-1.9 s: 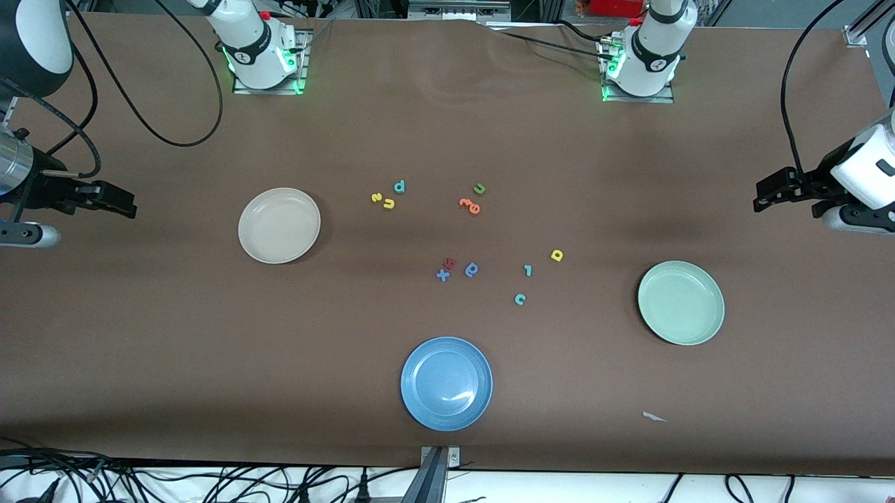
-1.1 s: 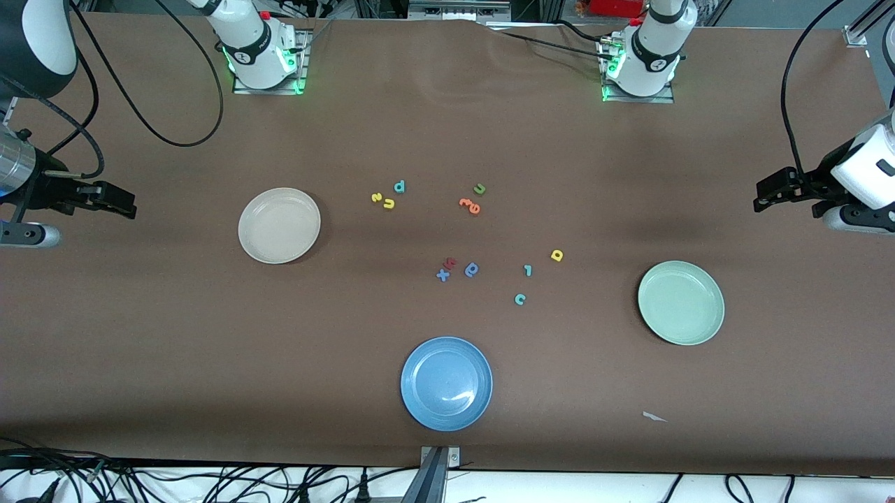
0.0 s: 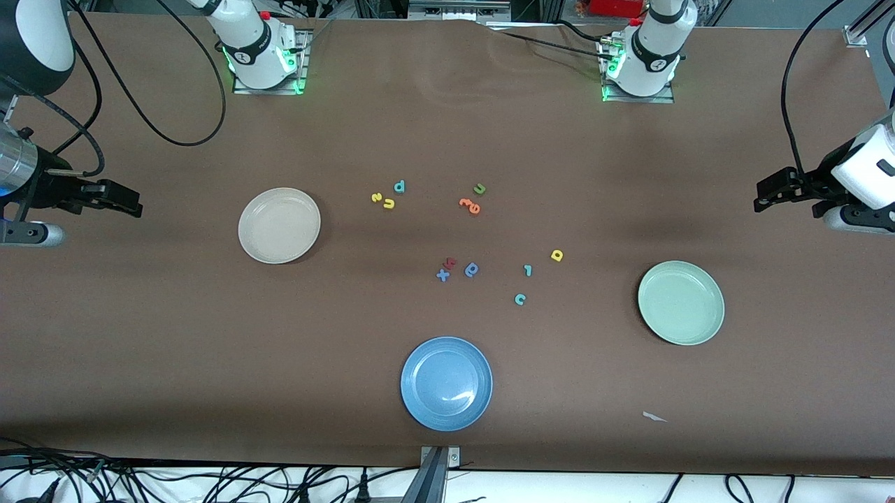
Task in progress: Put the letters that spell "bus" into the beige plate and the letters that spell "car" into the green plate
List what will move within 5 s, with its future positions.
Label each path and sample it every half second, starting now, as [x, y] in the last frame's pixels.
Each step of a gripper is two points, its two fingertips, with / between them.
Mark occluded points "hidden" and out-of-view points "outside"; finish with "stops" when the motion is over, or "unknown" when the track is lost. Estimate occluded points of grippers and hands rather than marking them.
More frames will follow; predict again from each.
robot's left gripper: [757, 206]/[812, 212] [757, 206]/[812, 212] [757, 206]/[812, 212] [757, 206]/[812, 212] [758, 206]/[812, 212] [759, 206]/[812, 212] [759, 206]/[813, 211] [756, 207]/[809, 212] [681, 236]/[727, 244] [603, 261]/[645, 265] [562, 257]/[600, 261]

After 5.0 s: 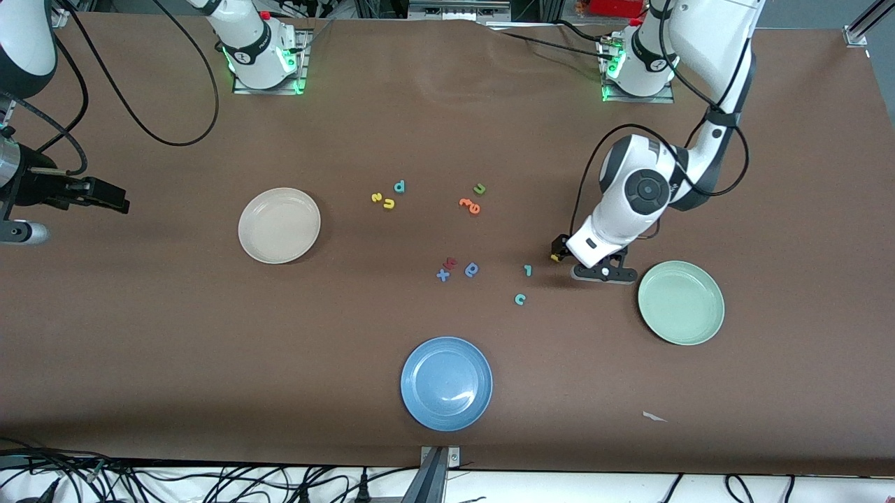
yellow letter a: [557, 256] hidden hidden hidden hidden hidden hidden hidden hidden hidden [677, 293]
robot's left gripper: [560, 256]/[597, 260] [546, 256]/[580, 258] [546, 256]/[569, 256] [544, 255]/[563, 255] [547, 257]/[563, 257] [550, 257]/[561, 257] [553, 256]/[564, 256] [614, 276]/[627, 276] [688, 293]/[702, 294] [638, 291]/[673, 296] [549, 280]/[586, 280]
robot's right gripper: [72, 205]/[126, 208] [84, 206]/[138, 207] [111, 212]/[164, 211] [197, 231]/[244, 233] [272, 223]/[314, 227] [312, 215]/[350, 219] [328, 203]/[365, 203] [343, 204]/[378, 201] [349, 200]/[383, 197] [357, 191]/[390, 185] [355, 188]/[387, 180]

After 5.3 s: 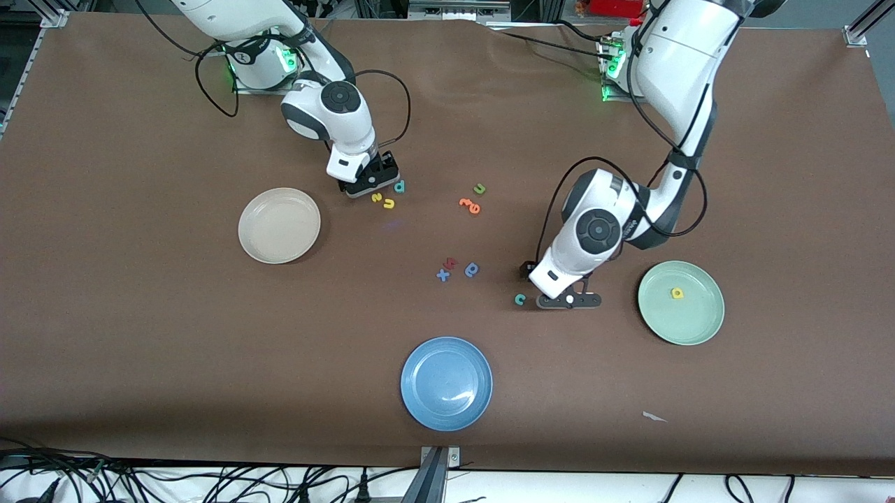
yellow letter s: [376, 197] [376, 197] [376, 197] [376, 197] [376, 198] [376, 199] [376, 201] [356, 213] [316, 226] [299, 240] [299, 240]
robot's left gripper: [530, 276]/[565, 276] [517, 271]/[546, 270] [519, 269]/[535, 268] [524, 268]/[531, 268] [546, 278]/[553, 277] [639, 289]/[647, 289] [665, 290]/[686, 293] [590, 300]/[628, 294] [538, 306]/[570, 288] [520, 312]/[545, 287] [510, 314]/[531, 287]
robot's right gripper: [356, 193]/[387, 180] [360, 199]/[392, 186] [362, 200]/[391, 187] [362, 200]/[389, 188] [365, 202]/[386, 192] [367, 204]/[384, 196] [372, 204]/[381, 200] [361, 214]/[371, 210] [299, 236]/[309, 231] [278, 234]/[301, 223] [292, 221]/[327, 208]

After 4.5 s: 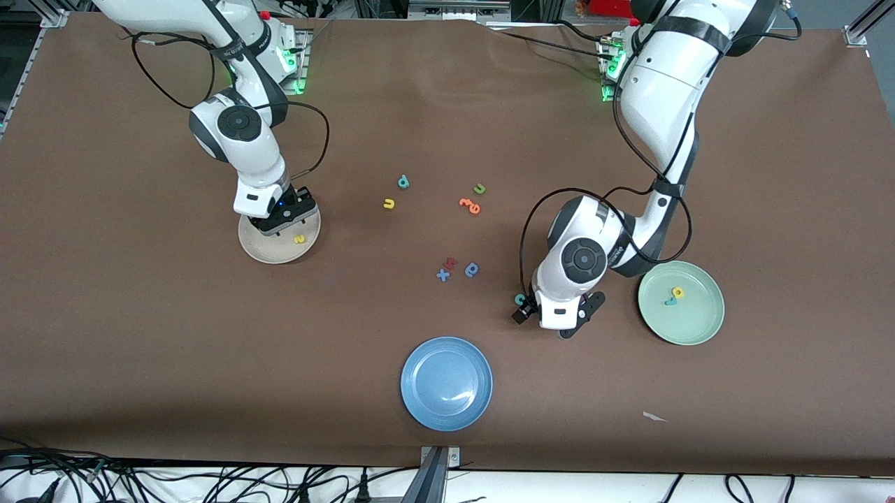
teal letter c: [520, 299] hidden hidden hidden hidden hidden hidden hidden hidden hidden [699, 324]
robot's left gripper: [520, 312]/[545, 287] [510, 314]/[531, 287] [511, 310]/[525, 290] [514, 307]/[522, 296] [516, 306]/[522, 298] [533, 310]/[540, 303] [612, 310]/[623, 306] [676, 306]/[691, 308] [666, 307]/[707, 312] [698, 306]/[743, 306] [731, 272]/[780, 271]
robot's right gripper: [278, 234]/[301, 222] [292, 221]/[327, 208] [338, 209]/[373, 201] [365, 208]/[399, 202] [371, 208]/[405, 203] [373, 205]/[405, 201] [374, 206]/[403, 202] [377, 207]/[400, 204] [381, 207]/[397, 205] [382, 207]/[394, 205] [339, 214]/[351, 212]

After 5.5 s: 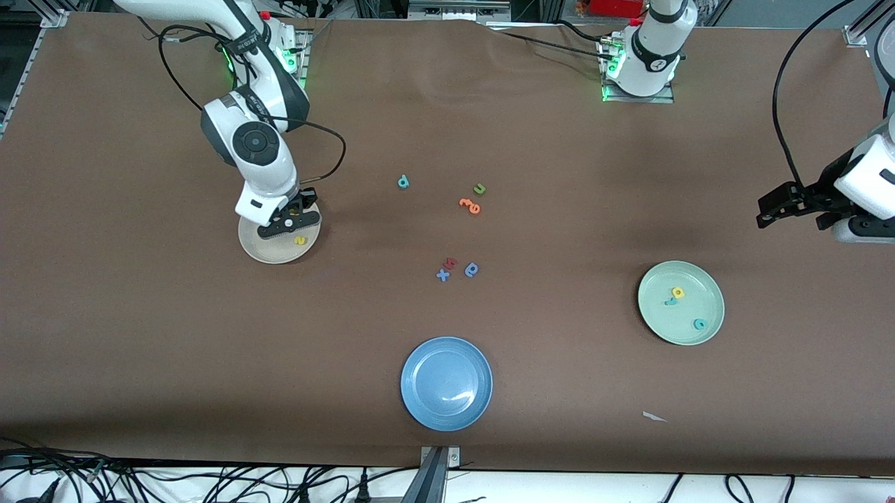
robot's left gripper: [760, 223]/[815, 224] [753, 221]/[807, 224] [750, 217]/[804, 221] [752, 215]/[807, 218] [752, 214]/[807, 217] [750, 214]/[805, 218] [748, 219]/[802, 222] stops
robot's right gripper: [284, 217]/[297, 214] [282, 216]/[305, 209] [324, 204]/[352, 200] [373, 190]/[402, 189] [383, 185]/[412, 184] [383, 187]/[411, 186] [390, 183]/[419, 182] [394, 185]/[416, 183] [400, 185]/[412, 184] [397, 188]/[408, 188] [346, 201]/[358, 200]

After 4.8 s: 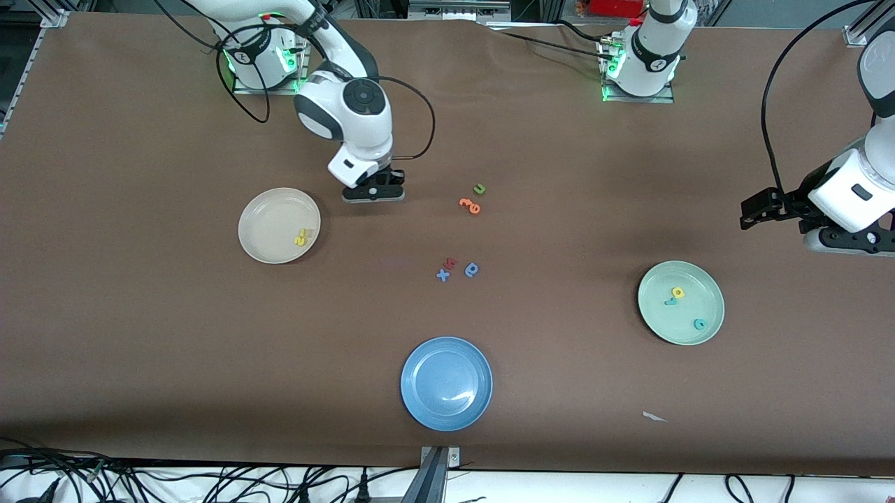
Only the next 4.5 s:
robot's right gripper: [371, 197]/[382, 197] [297, 207]/[309, 205] [281, 208]/[296, 205] [274, 208]/[303, 203] [268, 215]/[308, 208] [229, 215]/[275, 208] [150, 204]/[201, 196] [93, 198]/[147, 190] [86, 194]/[141, 186] [88, 192]/[142, 184]

